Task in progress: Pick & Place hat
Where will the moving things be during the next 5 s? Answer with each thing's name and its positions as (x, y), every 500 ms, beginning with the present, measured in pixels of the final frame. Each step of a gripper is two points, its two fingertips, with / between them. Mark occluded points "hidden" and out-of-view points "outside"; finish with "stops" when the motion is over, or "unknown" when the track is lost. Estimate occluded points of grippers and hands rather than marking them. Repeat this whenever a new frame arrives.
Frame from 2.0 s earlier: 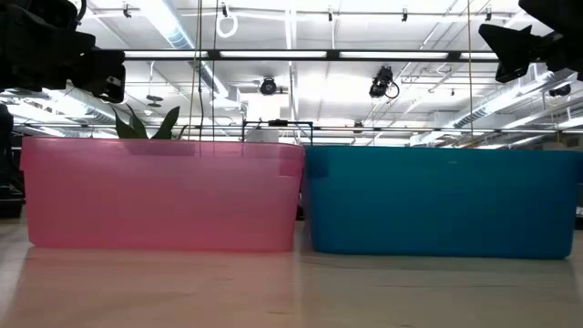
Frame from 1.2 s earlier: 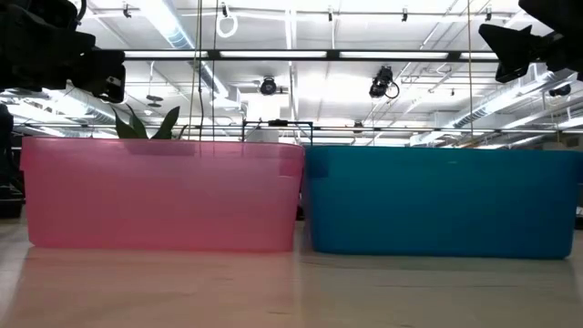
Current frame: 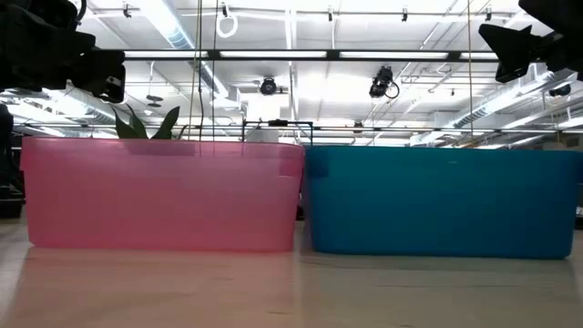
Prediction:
robot's right gripper: (519, 5)/(479, 31) (519, 4)/(479, 31) (519, 4)/(479, 31) outside/(484, 15) outside outside outside outside outside outside outside

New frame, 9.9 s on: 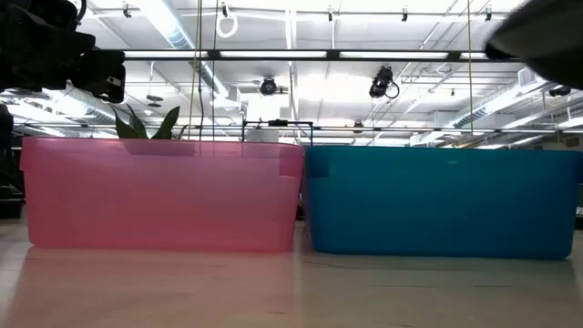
olive cap: (551, 41) (483, 79) (415, 118) (439, 201) (466, 232) stops
dark grey cap: hidden hidden hidden hidden hidden hidden hidden hidden hidden (354, 94) (383, 103)
robot's right gripper: outside (511, 42)/(510, 43) (440, 92)/(439, 93) (451, 166)/(441, 171) (446, 135)/(415, 157) (333, 133)/(337, 139) (315, 144)/(330, 150) (323, 199)/(335, 199) (329, 142)/(329, 142) (362, 79)/(362, 79) (397, 69)/(397, 69)

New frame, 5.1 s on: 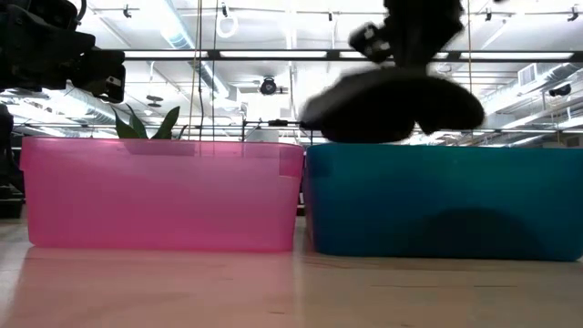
dark grey cap: (390, 105) (414, 169) (450, 201) (467, 215) stops
robot's right gripper: (408, 87)/(408, 87) (421, 137)/(421, 137) (442, 171)/(442, 171) (441, 170)/(429, 172) (413, 117)/(392, 125) (426, 131)/(420, 128) (449, 157)/(453, 151) (461, 184)/(468, 176) (469, 200)/(477, 194) (466, 207)/(477, 202) (473, 207)/(474, 206)

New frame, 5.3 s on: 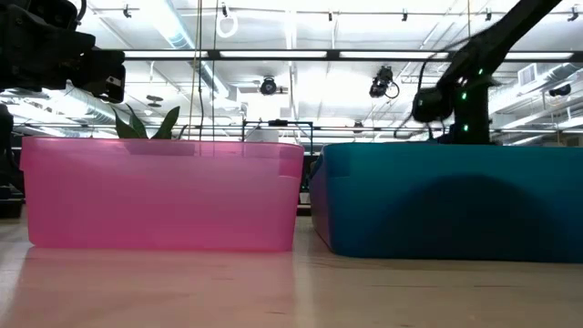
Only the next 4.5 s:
black soft hat: hidden hidden (415, 94) (412, 105) (410, 137) (410, 142) (412, 140) (413, 140) (415, 159) (411, 156)
robot's right gripper: (475, 192)/(475, 192) (462, 152)/(462, 152) (412, 93)/(412, 93) (414, 124)/(414, 124) (415, 175)/(415, 175) (410, 183)/(410, 183) (404, 143)/(403, 148) (341, 80)/(338, 92) (345, 179)/(339, 183) (351, 167)/(344, 174)

